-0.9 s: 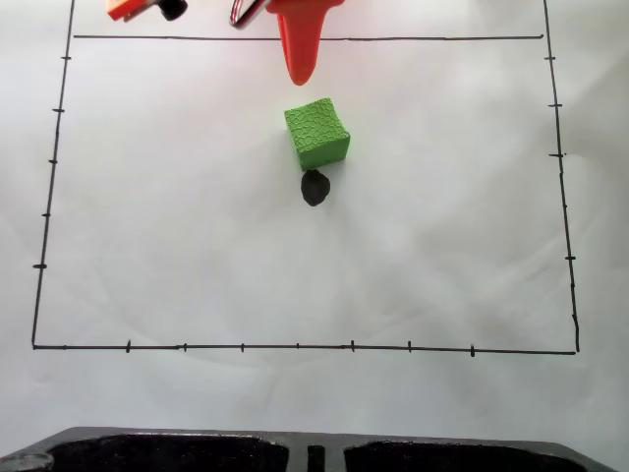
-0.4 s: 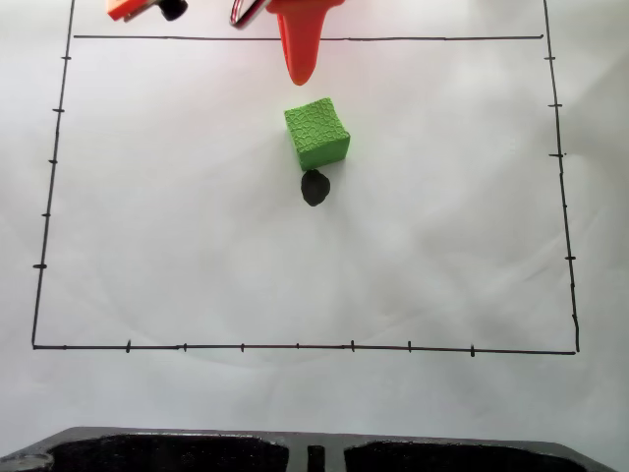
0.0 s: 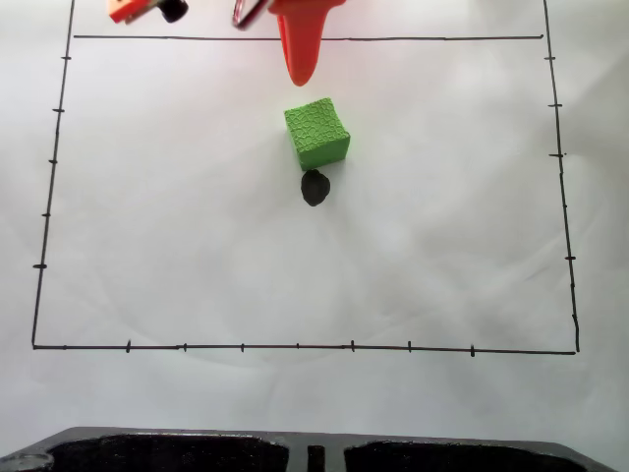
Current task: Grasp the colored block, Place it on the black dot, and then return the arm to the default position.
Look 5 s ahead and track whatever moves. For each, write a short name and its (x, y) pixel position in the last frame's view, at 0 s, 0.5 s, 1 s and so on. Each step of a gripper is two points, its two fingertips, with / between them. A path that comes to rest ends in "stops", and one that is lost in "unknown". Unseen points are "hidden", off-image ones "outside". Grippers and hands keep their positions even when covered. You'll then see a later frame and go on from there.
green cube: (317, 134) (317, 134) (317, 134) (317, 134) (317, 134) (317, 134) (317, 130) (313, 137) (309, 159) (309, 174) (314, 177)
orange gripper: (300, 84)/(299, 83) (301, 81)/(297, 76) (313, 101)/(303, 77) (323, 139)/(305, 81) (327, 168)/(307, 94) (327, 176)/(310, 109) (324, 160)/(312, 114) (316, 161)/(308, 121) (307, 183)/(306, 143) (306, 205)/(306, 156) (315, 223)/(308, 153)

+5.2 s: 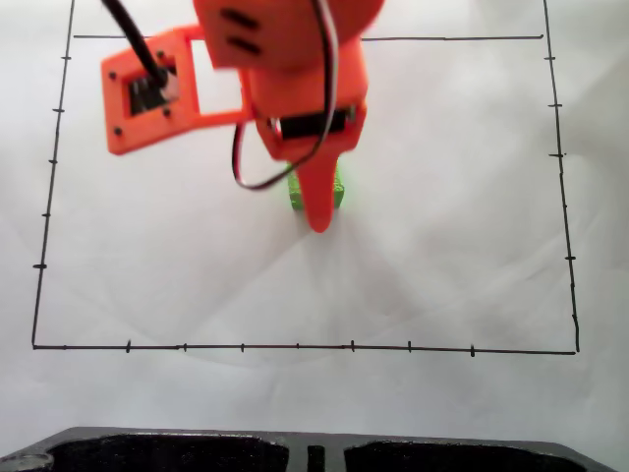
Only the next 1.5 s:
orange gripper: (319, 230)/(309, 152) (301, 148)/(294, 105) (282, 66)/(280, 57) (265, 85)/(265, 82)

